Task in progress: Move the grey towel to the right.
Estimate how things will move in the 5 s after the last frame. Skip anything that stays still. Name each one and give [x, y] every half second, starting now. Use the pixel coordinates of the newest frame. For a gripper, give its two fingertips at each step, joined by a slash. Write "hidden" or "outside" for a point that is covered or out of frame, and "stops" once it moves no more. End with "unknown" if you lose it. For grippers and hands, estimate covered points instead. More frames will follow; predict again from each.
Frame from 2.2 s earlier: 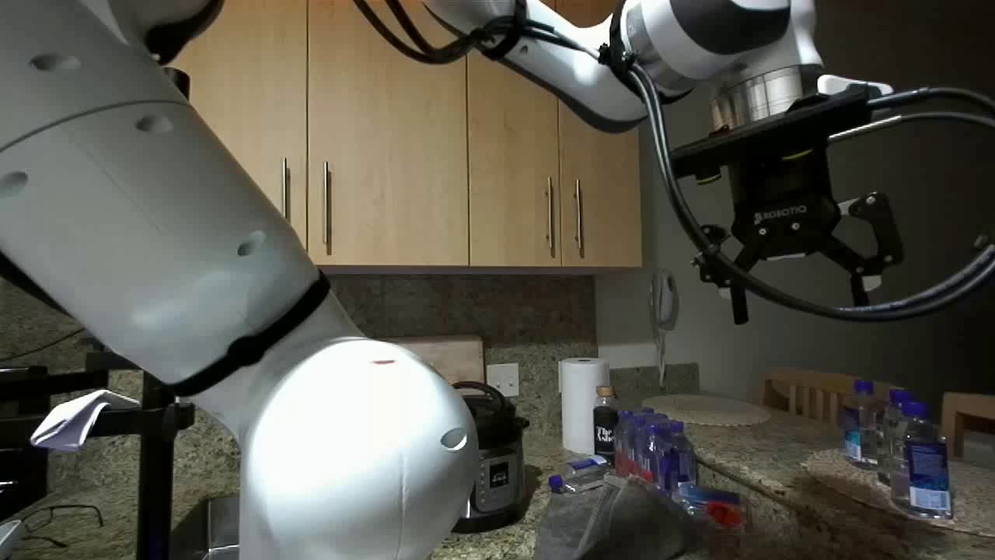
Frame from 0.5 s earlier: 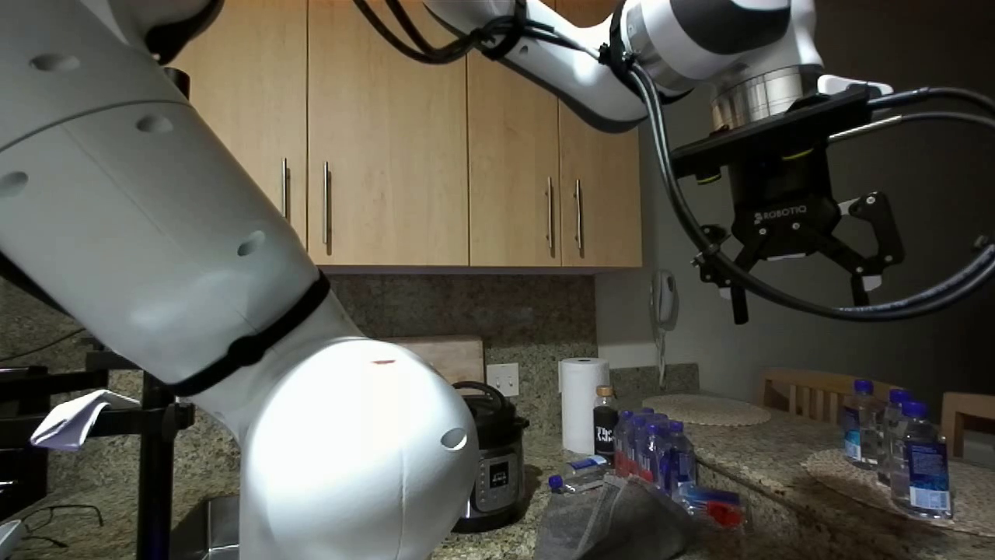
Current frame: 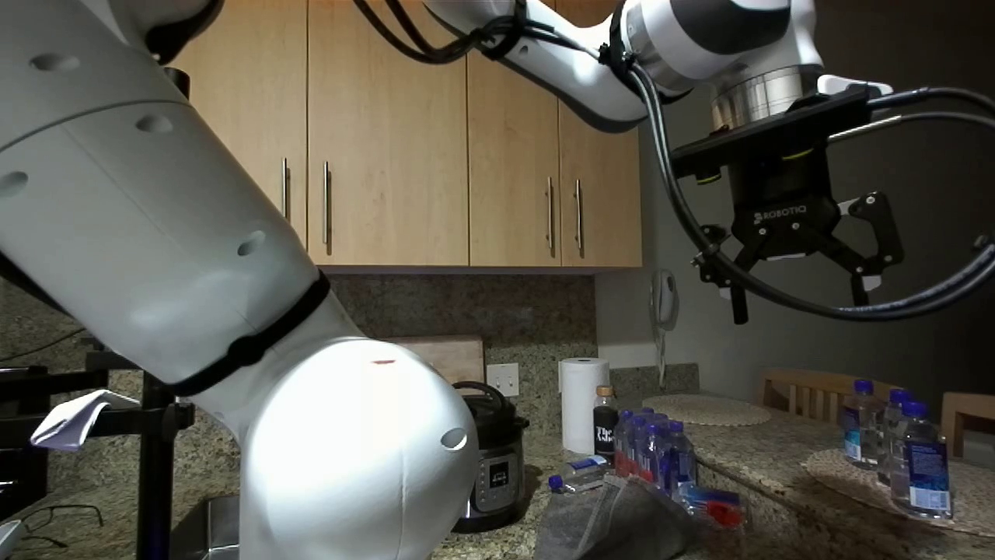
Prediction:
gripper: [861, 320]/[749, 324] [846, 319]/[739, 324] [826, 317]/[728, 321] [773, 317]/[692, 323] [711, 319]/[647, 323] [653, 320]/[605, 321] [605, 330]/[568, 331] [599, 354]/[566, 354] [600, 356]/[568, 355] [603, 361]/[570, 359] [605, 389]/[573, 384]

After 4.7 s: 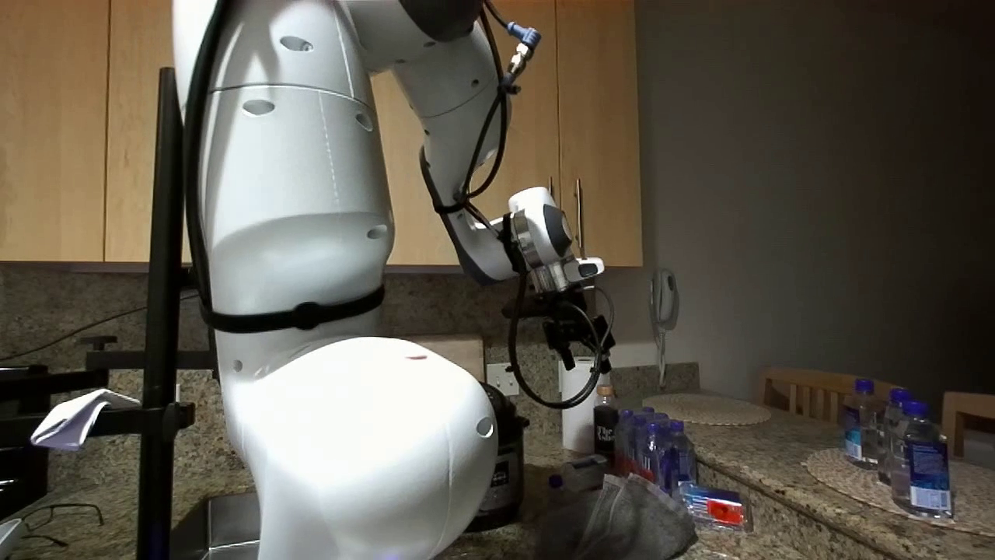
gripper: [606, 372]/[573, 369] [607, 404]/[574, 398] [630, 431]/[597, 423] [632, 437]/[599, 429] [628, 455]/[595, 445] [633, 479]/[600, 468] [642, 483]/[610, 470] [659, 499]/[625, 489] [670, 509]/[635, 500] [665, 495]/[631, 488] [667, 502]/[633, 497]

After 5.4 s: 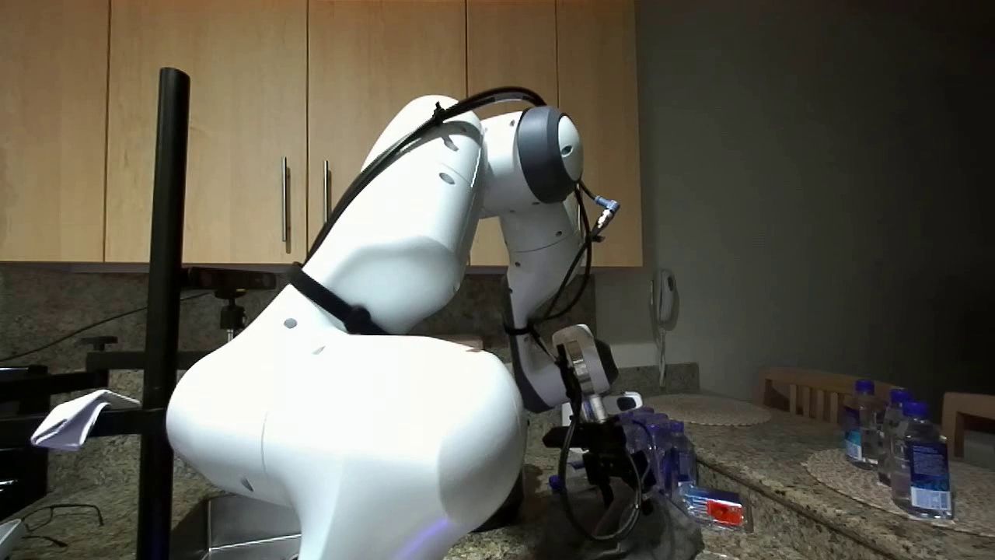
grey towel: [623, 529] [624, 529] [625, 530] [632, 531] [639, 532] [645, 529] stops
gripper: [648, 512]/[614, 506] [646, 519]/[612, 512] [635, 526]/[603, 514] [645, 520]/[627, 512] [650, 521]/[648, 520] [654, 507]/[650, 505] [658, 465]/[655, 463] [664, 480]/[657, 476] [648, 491]/[628, 479] [656, 510]/[628, 493] [676, 519]/[647, 501]

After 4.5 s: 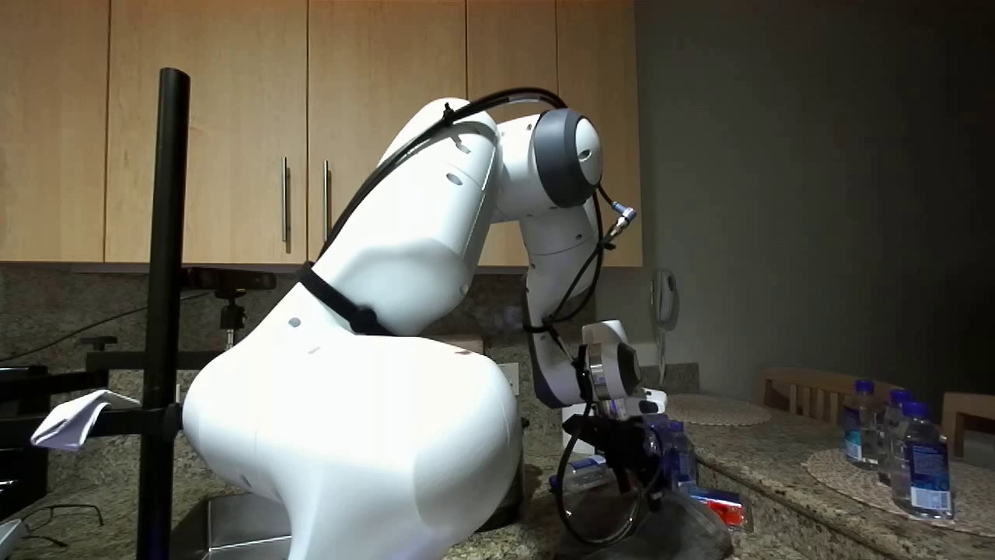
grey towel: [647, 532] [649, 532] [651, 532] [652, 532] [653, 533] [653, 535] [683, 538] [716, 542] [746, 546] [768, 552] hidden
gripper: [656, 509]/[627, 492] [674, 519]/[645, 501] [684, 526]/[660, 511] [682, 532]/[673, 526] [688, 533]/[685, 530] [697, 534]/[695, 530] [712, 513]/[710, 507] [752, 535]/[750, 529] [782, 499]/[779, 493] [821, 492]/[817, 486] [861, 543]/[857, 538]

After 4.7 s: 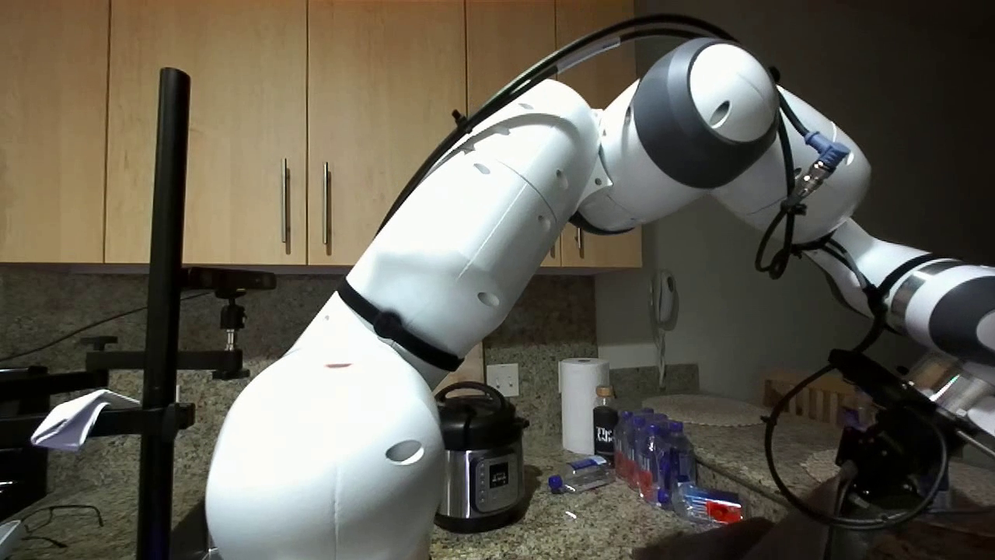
gripper: [837, 510]/[833, 505] [885, 550]/[880, 545] [960, 558]/[953, 553] outside/[969, 554] outside/[977, 545] outside/[921, 460] [883, 396]/[827, 379] [896, 363]/[849, 348] [851, 361]/[811, 350] [800, 352]/[772, 346] [757, 361]/[733, 358]

